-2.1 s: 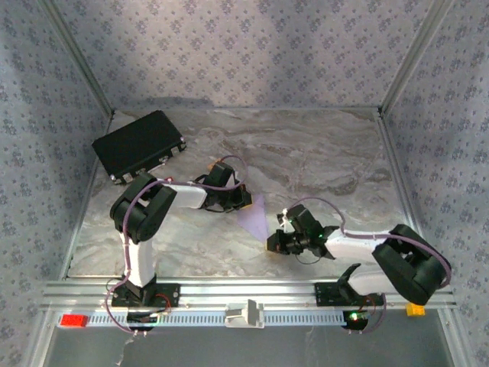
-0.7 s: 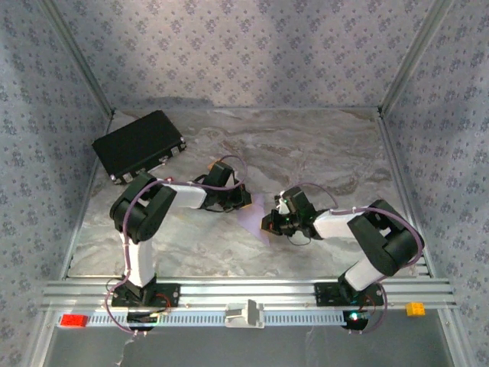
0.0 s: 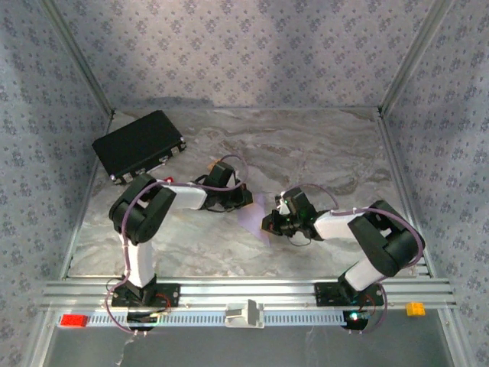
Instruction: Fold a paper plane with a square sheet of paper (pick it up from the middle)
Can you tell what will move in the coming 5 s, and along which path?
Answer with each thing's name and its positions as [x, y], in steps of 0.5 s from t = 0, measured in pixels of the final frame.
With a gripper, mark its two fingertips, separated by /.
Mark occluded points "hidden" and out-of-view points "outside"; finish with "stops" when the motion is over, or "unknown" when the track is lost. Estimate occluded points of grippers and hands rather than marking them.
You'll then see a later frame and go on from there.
purple folded paper: [253, 216] [253, 216] [253, 216] [257, 219] [257, 219] [257, 219] [257, 219] [257, 219] [259, 216] [271, 207] [286, 197]
robot's left gripper: [252, 202]/[253, 202] [246, 196]/[246, 196] [241, 188]/[241, 188] [256, 206]/[256, 206] [256, 206]/[256, 206] [256, 206]/[256, 206] [256, 206]/[256, 206] [256, 206]/[256, 206] [255, 205]/[258, 204] [251, 193]/[257, 191] [241, 190]/[249, 188]
robot's right gripper: [262, 227]/[262, 227] [262, 227]/[262, 227] [262, 227]/[262, 227] [264, 228]/[265, 228] [271, 234]/[279, 239] [269, 244]/[275, 248] [267, 239]/[272, 242] [266, 234]/[270, 235] [270, 234]/[270, 234] [281, 227]/[281, 227] [295, 219]/[296, 219]

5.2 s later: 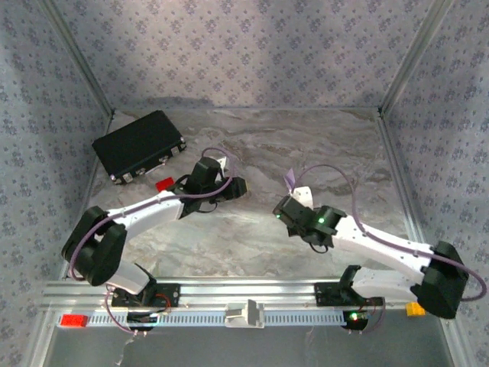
purple folded paper: [292, 193] [281, 204] [274, 213] [272, 214] stops
robot's left gripper: [237, 189]/[245, 187] [221, 187]/[230, 184] [220, 188]/[229, 185] [225, 191]/[233, 188] [230, 195]/[235, 193] [252, 197]/[253, 197] [264, 202]/[265, 202] [264, 207]/[265, 207] stops
robot's right gripper: [301, 217]/[301, 217] [286, 228]/[288, 227] [269, 225]/[276, 223] [274, 223]/[276, 224] [270, 228]/[272, 229] [266, 226]/[268, 228] [290, 218]/[293, 222] [288, 222]/[292, 226] [285, 220]/[290, 225] [283, 219]/[287, 223] [286, 216]/[290, 220]

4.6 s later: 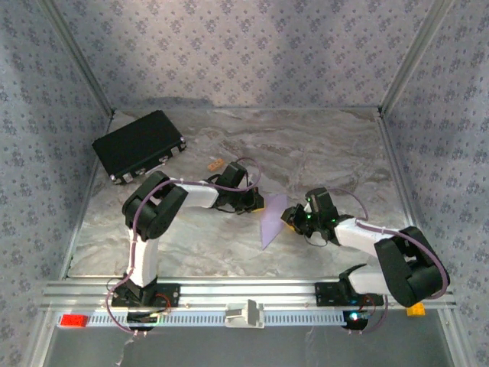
robot's right gripper: [282, 218]/[286, 222] [287, 213]/[292, 217] [285, 215]/[290, 219] [279, 218]/[284, 222] [278, 212]/[283, 216] [283, 206]/[288, 210] [281, 205]/[287, 209] [276, 207]/[281, 211] [273, 210]/[278, 215] [280, 213]/[286, 218] [280, 223]/[285, 228]

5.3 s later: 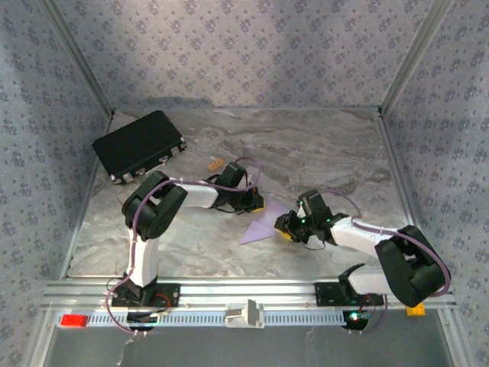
purple folded paper: [267, 220] [267, 220] [265, 220] [266, 220] [267, 220] [265, 220] [261, 219] [261, 217] [261, 219] [261, 219] [261, 209]
robot's left gripper: [264, 207]/[264, 207] [264, 207]/[264, 207] [263, 207]/[263, 207] [263, 207]/[263, 207] [263, 207]/[263, 207] [263, 207]/[263, 207] [263, 207]/[263, 207] [263, 207]/[263, 207] [263, 207]/[263, 207] [256, 205]/[262, 202] [254, 217]/[265, 223]
robot's right gripper: [275, 227]/[281, 232] [273, 227]/[279, 232] [271, 217]/[276, 222] [279, 208]/[285, 213] [284, 203]/[291, 207] [284, 206]/[291, 209] [278, 211]/[284, 215] [276, 207]/[281, 211] [275, 214]/[280, 219] [280, 214]/[280, 215] [278, 201]/[278, 201]

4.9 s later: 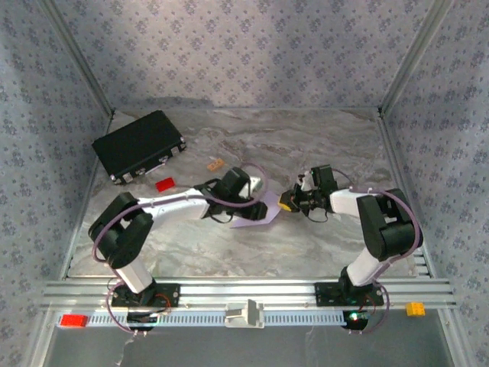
purple folded paper: [261, 209] [261, 209] [262, 209] [263, 211] [267, 216] [272, 220] [273, 218] stops
robot's left gripper: [254, 210]/[265, 213] [248, 220]/[259, 233] [246, 218]/[253, 226] [250, 220]/[252, 222] [256, 225]/[256, 226] [263, 226]/[264, 227] stops
robot's right gripper: [278, 202]/[278, 203] [277, 199]/[277, 200] [277, 199]/[277, 199] [277, 198]/[278, 200] [291, 192]/[298, 198] [286, 209]/[293, 216] [284, 203]/[290, 210] [288, 206]/[288, 206] stops

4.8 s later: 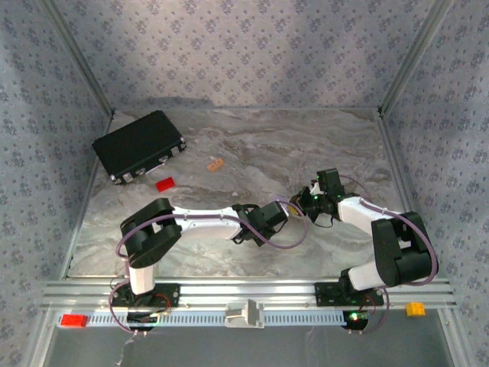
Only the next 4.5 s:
robot's left gripper: [262, 226]/[263, 228] [264, 230]/[264, 230] [269, 232]/[269, 232] [272, 235]/[272, 235] [276, 230]/[276, 230] [276, 229]/[276, 229] [275, 228]/[275, 228] [273, 226]/[273, 226] [270, 223]/[270, 223] [270, 223]/[270, 223]
robot's right gripper: [288, 206]/[288, 206] [291, 203]/[296, 208] [299, 203]/[304, 209] [296, 213]/[302, 219] [296, 215]/[300, 218] [285, 213]/[288, 215] [279, 210]/[280, 211] [274, 207]/[275, 208] [271, 206]/[272, 207] [269, 206]/[270, 207]

